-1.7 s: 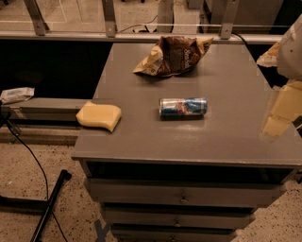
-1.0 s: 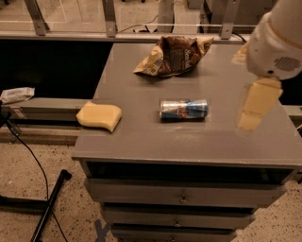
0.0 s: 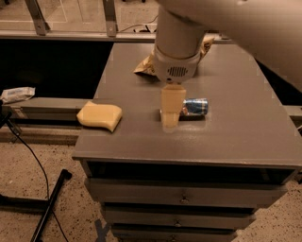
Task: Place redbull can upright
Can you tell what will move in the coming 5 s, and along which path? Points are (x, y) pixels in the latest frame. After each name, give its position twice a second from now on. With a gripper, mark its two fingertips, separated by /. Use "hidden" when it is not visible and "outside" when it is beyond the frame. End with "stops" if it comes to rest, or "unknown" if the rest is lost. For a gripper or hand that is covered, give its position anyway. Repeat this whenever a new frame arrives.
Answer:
robot gripper with yellow fingers: (169, 130)/(172, 65) (163, 132)/(168, 72) (164, 133)/(169, 75) (167, 134)/(172, 77) (170, 134)/(176, 79) (165, 121)/(170, 93) (163, 115)/(166, 99) (160, 115)/(163, 100) (161, 112)/(165, 99) (163, 114)/(166, 99) (164, 116)/(167, 100)

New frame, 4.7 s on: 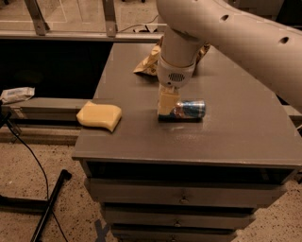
blue and silver Red Bull can: (182, 110) (183, 110) (183, 111) (184, 112) (189, 104) (198, 91) (207, 73) (206, 59) (201, 64) (198, 72) (197, 78)
robot gripper with yellow fingers: (164, 114)/(167, 100) (164, 118)/(167, 100) (164, 121)/(168, 101) (164, 124)/(167, 103) (169, 113)/(172, 96) (177, 94)/(179, 80) (187, 70)/(186, 58) (193, 49)/(191, 37) (191, 50)/(192, 38) (190, 58)/(190, 46) (193, 65)/(193, 53)

